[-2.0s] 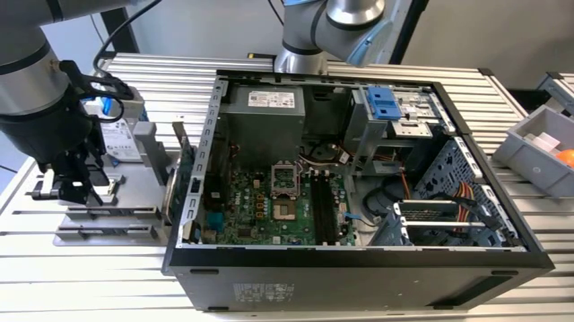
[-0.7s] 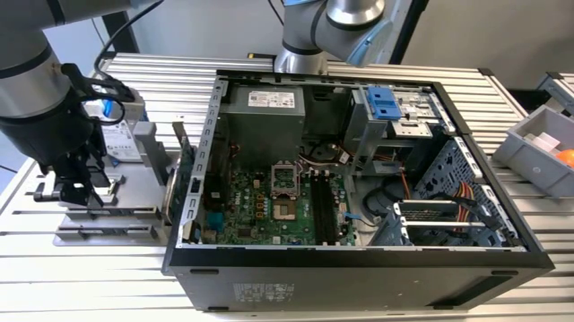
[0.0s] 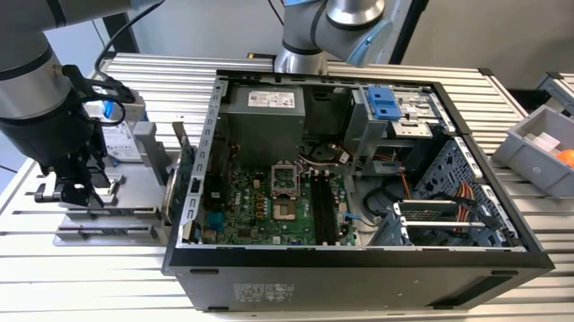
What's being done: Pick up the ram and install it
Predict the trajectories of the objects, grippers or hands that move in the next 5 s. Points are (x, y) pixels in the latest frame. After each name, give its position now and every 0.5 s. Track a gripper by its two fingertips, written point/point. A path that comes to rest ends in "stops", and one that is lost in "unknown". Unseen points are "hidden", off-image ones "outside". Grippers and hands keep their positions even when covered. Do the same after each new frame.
gripper: (104, 168)/(87, 218) (105, 168)/(87, 219) (105, 169)/(87, 219) (106, 171)/(87, 221) (109, 173)/(86, 223) (111, 176)/(86, 226) (110, 182)/(85, 233) (111, 188)/(86, 240) stops

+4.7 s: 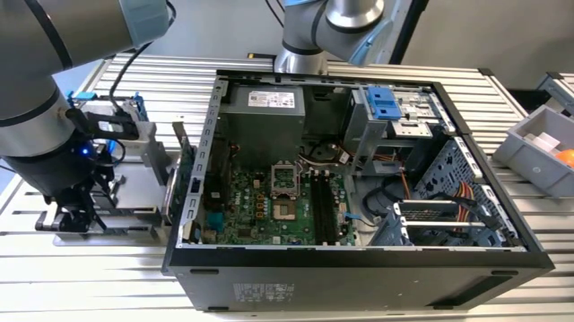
gripper: (111, 190)/(87, 241) (112, 191)/(88, 243) (113, 193)/(89, 244) (114, 194)/(90, 246) (114, 197)/(91, 248) (114, 199)/(93, 250) (115, 201)/(94, 251) stops

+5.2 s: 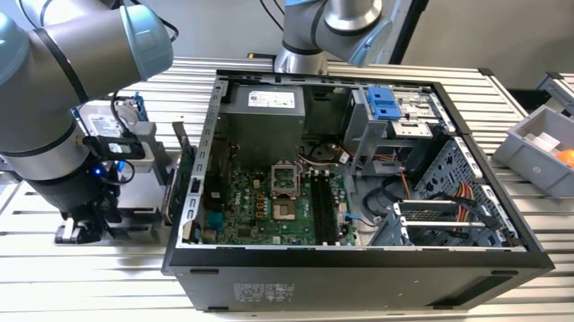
RAM stick: (105, 233) (105, 232) (105, 231) (105, 230) (105, 229) (103, 227) (102, 226) (101, 225) (100, 222) stops
gripper: (113, 221)/(107, 237) (111, 230)/(111, 230) (111, 230)/(111, 230) (111, 229)/(111, 229) (110, 229)/(110, 229) (109, 227)/(109, 227) (108, 226)/(108, 226) (107, 225)/(107, 225) (106, 223)/(106, 223) stops

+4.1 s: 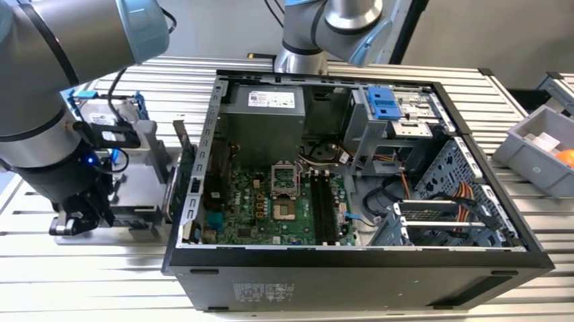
RAM stick: (100, 222) (98, 221) (97, 220) (96, 218) (95, 217) (94, 217) (93, 216) (93, 215) (92, 214) stops
gripper: (106, 223)/(106, 223) (105, 222)/(105, 222) (104, 220)/(104, 220) (102, 218)/(102, 218) (101, 217)/(101, 217) (100, 216)/(100, 216) (100, 215)/(100, 215) (99, 214)/(99, 214) stops

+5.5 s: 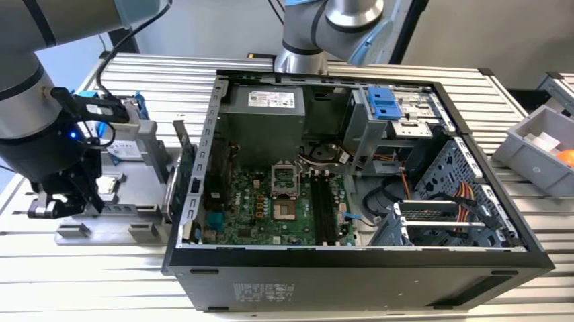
RAM stick: (88, 210) (86, 209) (85, 207) (83, 205) (81, 202) (79, 199) (78, 197) (76, 195) (74, 193) (73, 190) (71, 187)
gripper: (95, 209)/(95, 209) (93, 207)/(93, 207) (92, 206)/(92, 206) (90, 203)/(90, 203) (88, 201)/(88, 201) (86, 198)/(86, 198) (85, 196)/(85, 196) (83, 195)/(83, 195) (82, 192)/(82, 192) (79, 189)/(79, 189) (77, 186)/(77, 186)

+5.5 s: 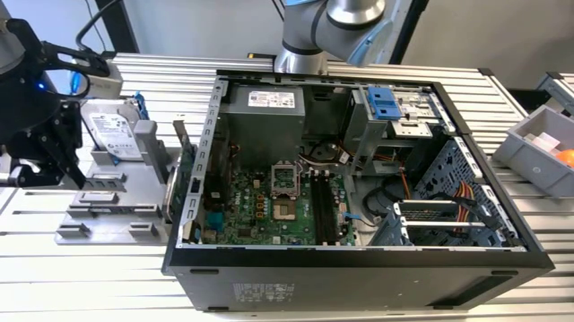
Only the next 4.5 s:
RAM stick: (69, 184) (68, 181) (66, 179) (65, 177) (63, 174) (60, 170) (58, 167) stops
gripper: (75, 184)/(75, 184) (74, 181)/(74, 181) (73, 180)/(73, 180) (71, 178)/(71, 178) (68, 174)/(68, 174) (66, 170)/(66, 170) (63, 167)/(63, 167) (62, 165)/(62, 165) stops

